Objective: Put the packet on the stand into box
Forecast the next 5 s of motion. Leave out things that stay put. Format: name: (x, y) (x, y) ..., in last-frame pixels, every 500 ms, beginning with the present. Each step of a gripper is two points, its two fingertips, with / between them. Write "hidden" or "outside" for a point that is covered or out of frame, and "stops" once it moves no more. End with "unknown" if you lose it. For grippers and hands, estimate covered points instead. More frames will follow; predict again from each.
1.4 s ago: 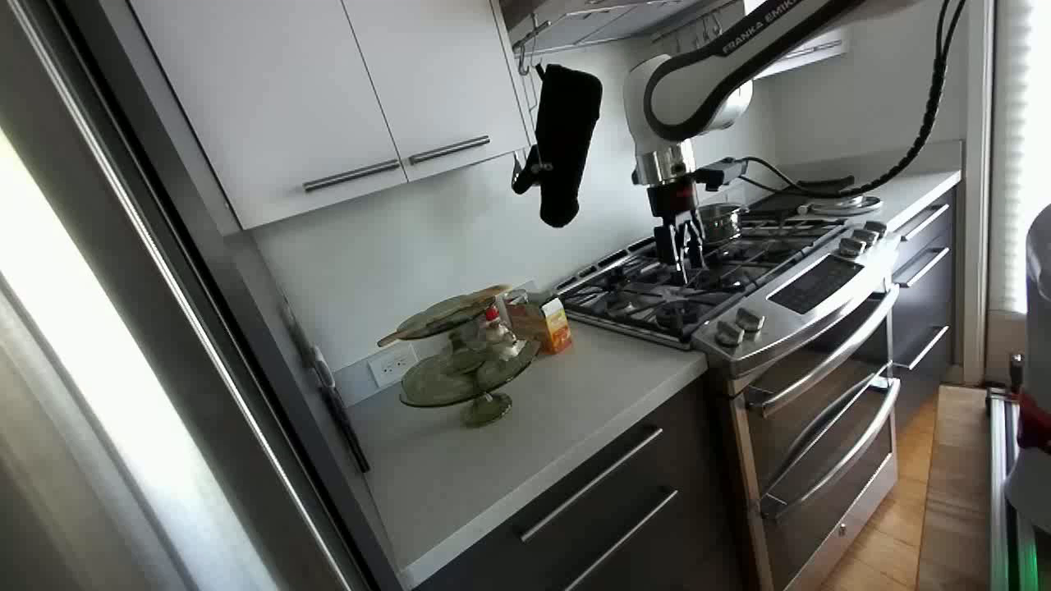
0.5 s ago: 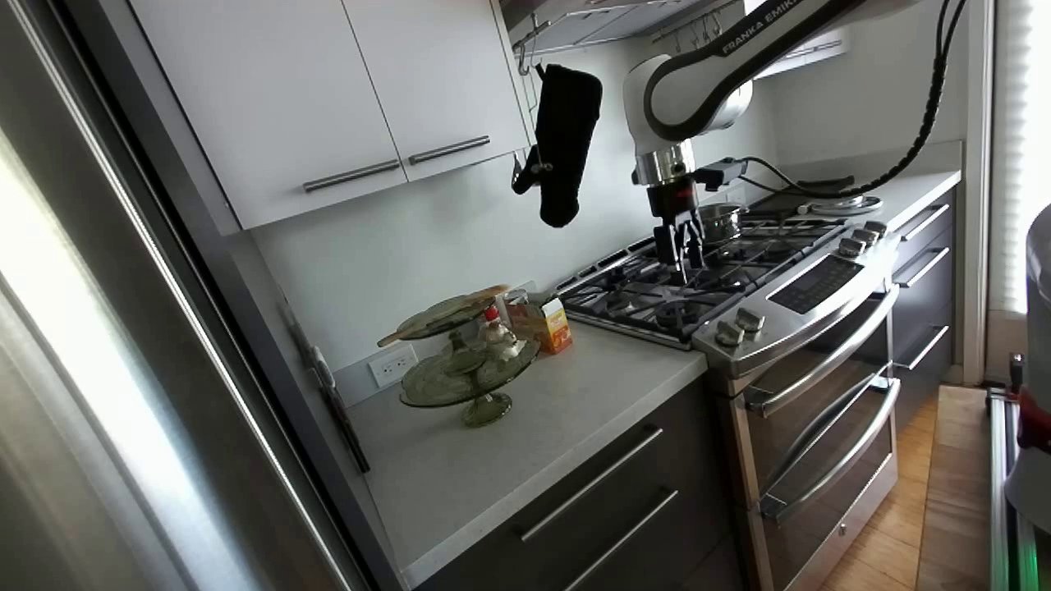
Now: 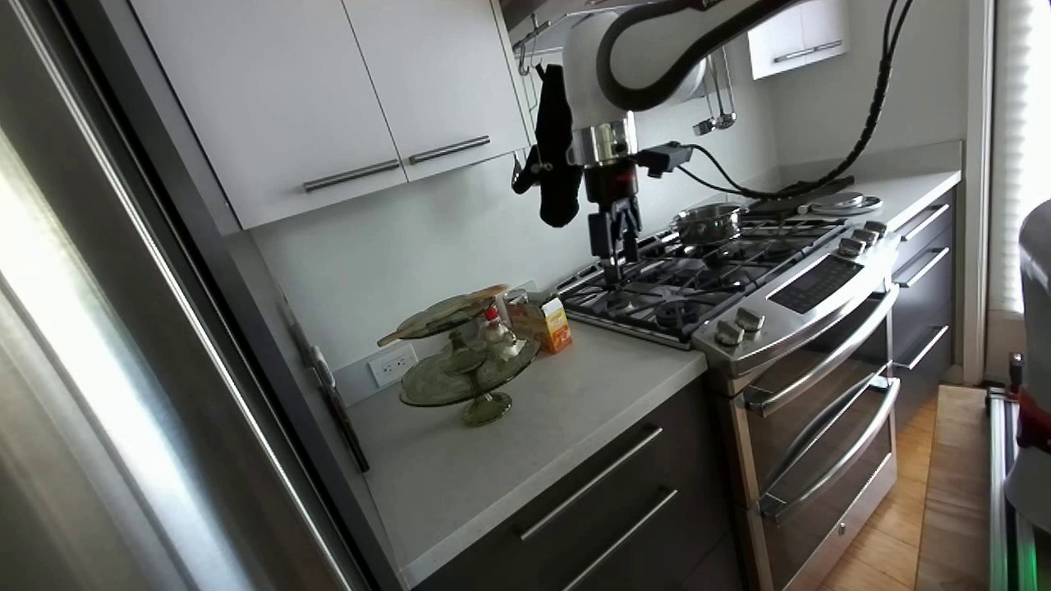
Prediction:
gripper: (630, 262)/(613, 280) (552, 262)/(512, 276) (544, 264)/(502, 277) (513, 267)/(465, 276) (465, 288)/(440, 292) (439, 290)/(439, 290) (443, 300)/(443, 300) (441, 309)/(441, 309) stops

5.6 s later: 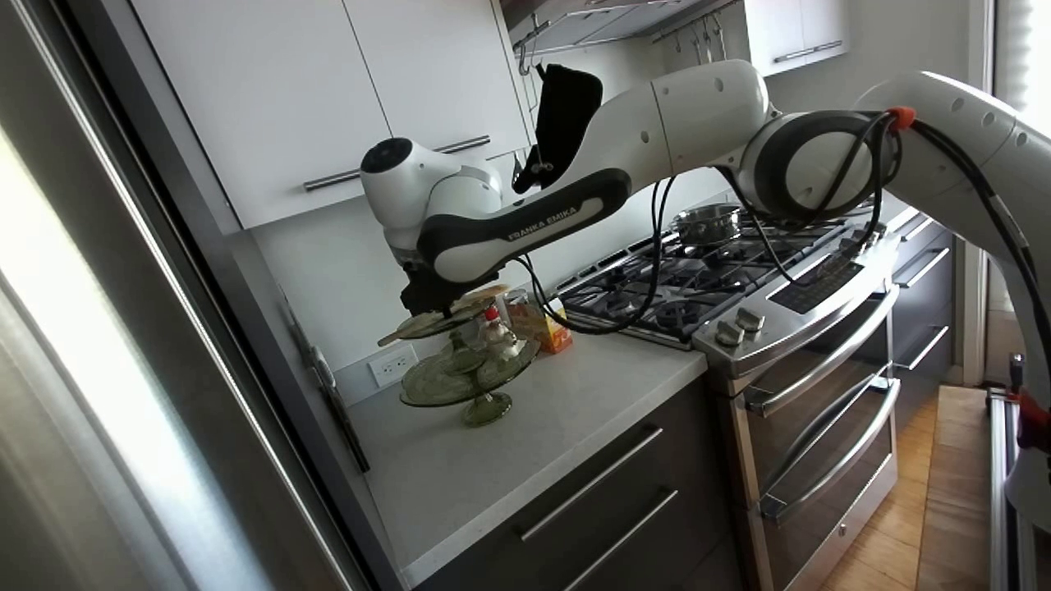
gripper: (447, 311)/(446, 312) (445, 306)/(444, 306) (444, 294)/(433, 296) (461, 276)/(421, 273) (477, 290)/(430, 277) (479, 301)/(437, 281) (478, 298)/(436, 279) (472, 304)/(432, 280) (483, 315)/(447, 287) (485, 318)/(451, 286) (477, 323)/(445, 291)

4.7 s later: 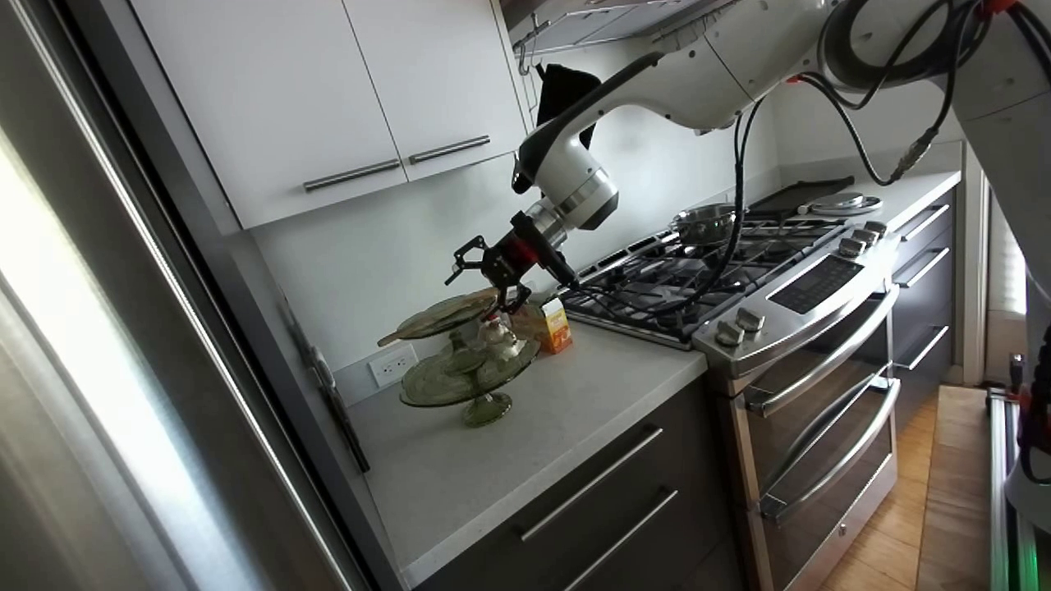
small flat packet: (455, 317) (455, 317) (455, 317) (455, 317) (455, 317) (450, 312) (444, 285) (471, 262) (501, 253) (504, 253) (514, 266)
gripper: (480, 321)/(447, 287) (474, 325)/(446, 296) (475, 327)/(453, 305) (467, 322)/(459, 313) (465, 319)/(461, 316) (461, 314)/(461, 313) (450, 276)/(450, 275) (481, 250)/(481, 250) (509, 244)/(508, 243) (509, 245)/(509, 245) (518, 258)/(518, 258)

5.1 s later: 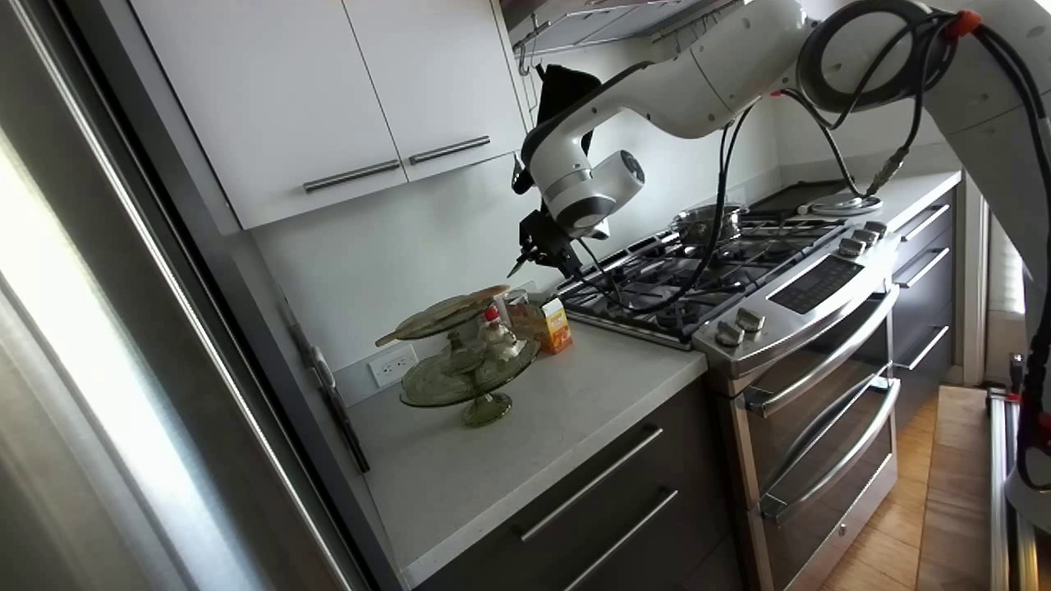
small flat packet: (516, 268) (523, 282) (530, 297) (532, 300) (534, 303) (535, 305) hidden hidden hidden hidden hidden
gripper: (520, 261)/(520, 261) (529, 274)/(528, 273) (535, 288)/(535, 288) (540, 298)/(540, 297) (541, 300)/(541, 300) (540, 295)/(530, 285) (550, 278)/(526, 255) (558, 265)/(528, 246) (578, 263)/(542, 254) (594, 256)/(559, 256) (612, 250)/(579, 258)

